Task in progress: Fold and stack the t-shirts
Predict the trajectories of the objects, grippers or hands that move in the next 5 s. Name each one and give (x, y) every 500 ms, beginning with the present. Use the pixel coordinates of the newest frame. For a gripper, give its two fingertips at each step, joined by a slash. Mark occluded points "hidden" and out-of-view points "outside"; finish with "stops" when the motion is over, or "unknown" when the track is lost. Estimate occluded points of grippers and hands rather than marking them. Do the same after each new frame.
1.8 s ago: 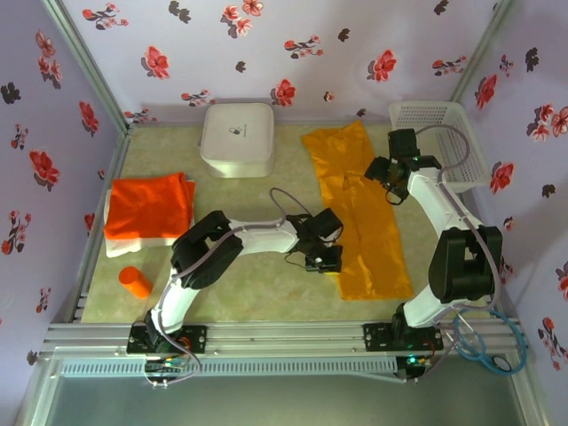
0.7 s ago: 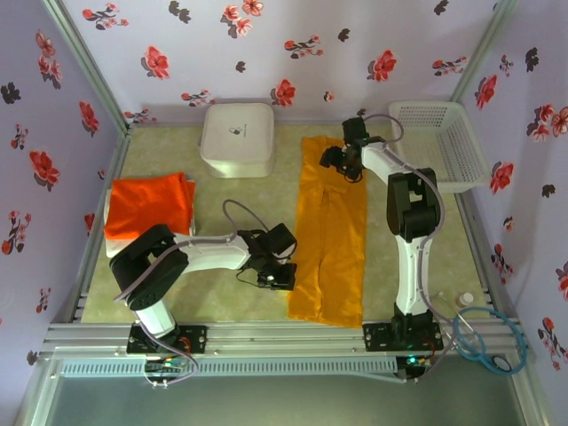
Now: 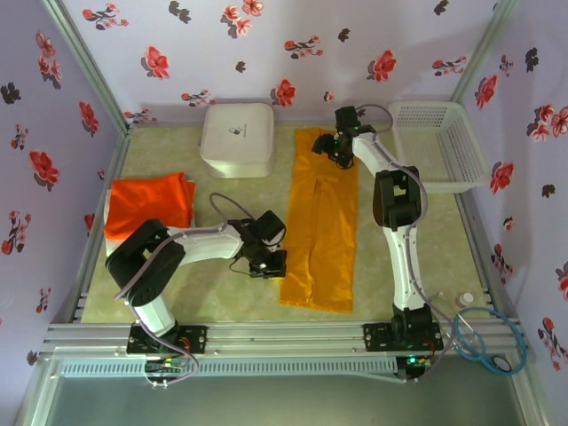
robot's left gripper: (284, 273)/(284, 273) (271, 275)/(284, 274) (267, 288)/(282, 286) (276, 293)/(289, 291) (282, 293)/(293, 292) (285, 294)/(293, 293) (285, 294)/(293, 293) (286, 295)/(294, 294) (288, 295)/(292, 295) (290, 295)/(290, 295) (295, 276)/(295, 276)
robot's right gripper: (318, 150)/(334, 158) (318, 146)/(337, 153) (334, 194)/(353, 202) (348, 258)/(364, 266) (345, 289)/(360, 297) (344, 294)/(357, 300) (344, 294)/(357, 300) (338, 299)/(351, 304) (341, 300)/(347, 303) (342, 299)/(342, 299) (345, 276)/(345, 276)

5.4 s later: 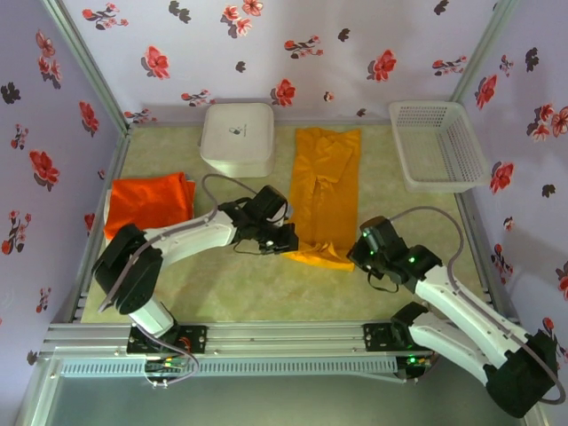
yellow-orange t-shirt: (324, 201) (324, 192) (324, 189) (324, 187) stops
robot's left gripper: (298, 246)/(298, 245) (299, 213)/(299, 213) (301, 195)/(301, 195) (302, 188)/(303, 188) (300, 186)/(303, 185) (288, 171)/(298, 169) (269, 197)/(280, 195) (262, 220)/(272, 218) (271, 227)/(282, 225) (283, 227)/(292, 225) (287, 228)/(296, 225)
robot's right gripper: (354, 251)/(354, 251) (354, 215)/(354, 215) (356, 195)/(356, 195) (354, 187)/(354, 187) (354, 186)/(354, 186) (347, 171)/(362, 185) (313, 174)/(328, 188) (299, 162)/(313, 177) (313, 164)/(329, 177) (345, 217)/(362, 226) (349, 231)/(361, 238)

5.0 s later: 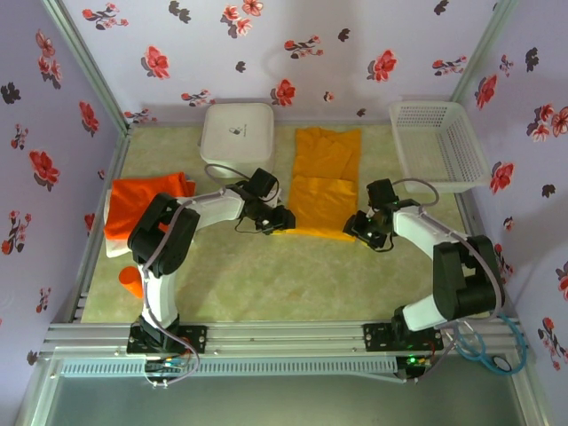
yellow-orange t-shirt: (324, 185) (324, 185) (324, 185) (324, 184) (324, 184) (325, 184) (323, 193) (322, 206) (320, 213) stops
robot's left gripper: (287, 228)/(296, 225) (285, 229)/(294, 227) (287, 227)/(296, 224) (281, 228)/(292, 226) (288, 224)/(297, 221) (290, 227)/(296, 225) (291, 228)/(291, 228) (294, 255)/(294, 255) (294, 271)/(294, 270) (291, 261)/(291, 261) (290, 246)/(290, 246)
robot's right gripper: (349, 231)/(361, 238) (344, 232)/(355, 239) (346, 232)/(348, 234) (346, 228)/(346, 228) (346, 227)/(346, 227) (346, 228)/(346, 228) (349, 229)/(349, 229) (355, 246)/(355, 246) (359, 260)/(359, 260) (362, 260)/(363, 260) (361, 245)/(361, 246)

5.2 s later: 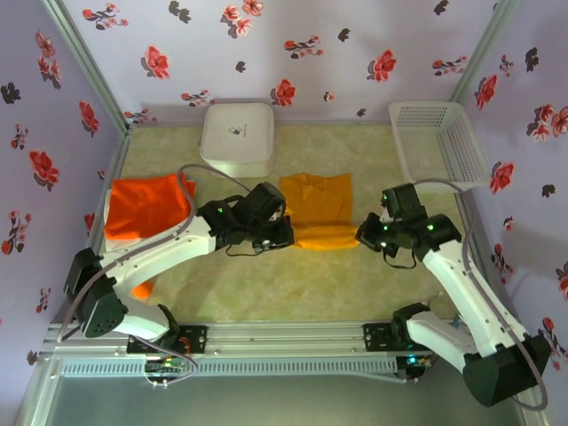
yellow-orange t-shirt: (318, 211) (316, 210) (315, 207) (314, 206) (314, 205) (314, 205) (313, 205) (314, 203) stops
robot's left gripper: (293, 235)/(293, 235) (285, 218)/(285, 218) (284, 198)/(284, 198) (286, 184)/(287, 184) (286, 178)/(286, 178) (270, 168)/(283, 163) (274, 174)/(284, 170) (294, 181)/(302, 178) (294, 164)/(302, 161) (286, 164)/(295, 161) (289, 191)/(298, 189)
robot's right gripper: (359, 235)/(359, 235) (357, 221)/(357, 221) (354, 204)/(354, 204) (354, 190)/(354, 190) (351, 182)/(351, 182) (344, 168)/(358, 179) (333, 164)/(346, 176) (326, 162)/(336, 177) (330, 163)/(340, 178) (333, 159)/(344, 174) (341, 171)/(351, 187)

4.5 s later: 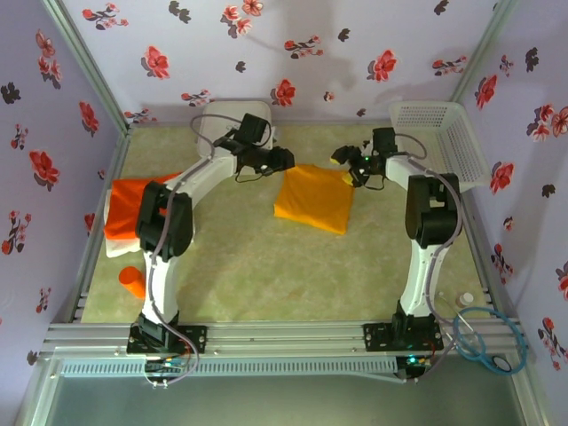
yellow-orange t-shirt: (315, 199) (315, 199) (315, 199) (316, 199) (317, 198) (318, 198) (316, 199) (316, 199) (320, 201) (325, 203) (327, 204)
robot's left gripper: (285, 164)/(294, 162) (289, 191)/(298, 188) (291, 202)/(299, 200) (301, 207)/(310, 204) (290, 212)/(298, 209) (288, 210)/(295, 206) (276, 207)/(286, 200) (273, 191)/(284, 189) (283, 209)/(290, 207) (289, 223)/(300, 220) (274, 199)/(290, 196)
robot's right gripper: (333, 159)/(343, 174) (341, 170)/(351, 186) (319, 186)/(327, 204) (305, 180)/(309, 201) (306, 191)/(310, 212) (319, 198)/(324, 218) (337, 207)/(345, 227) (347, 194)/(360, 217) (350, 195)/(366, 218) stops

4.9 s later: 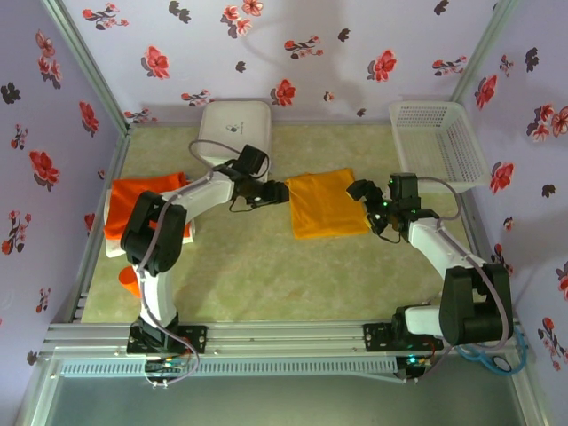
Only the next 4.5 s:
yellow-orange t-shirt: (327, 204) (327, 204) (327, 204) (327, 204) (328, 204) (313, 204) (276, 204) (239, 203) (209, 196) (178, 189)
robot's left gripper: (272, 198)/(287, 195) (281, 204)/(297, 200) (289, 203)/(304, 201) (294, 204)/(305, 202) (298, 205)/(303, 204) (294, 204)/(294, 204) (272, 197)/(273, 197) (233, 185)/(233, 185) (191, 177)/(191, 177) (162, 168)/(163, 168)

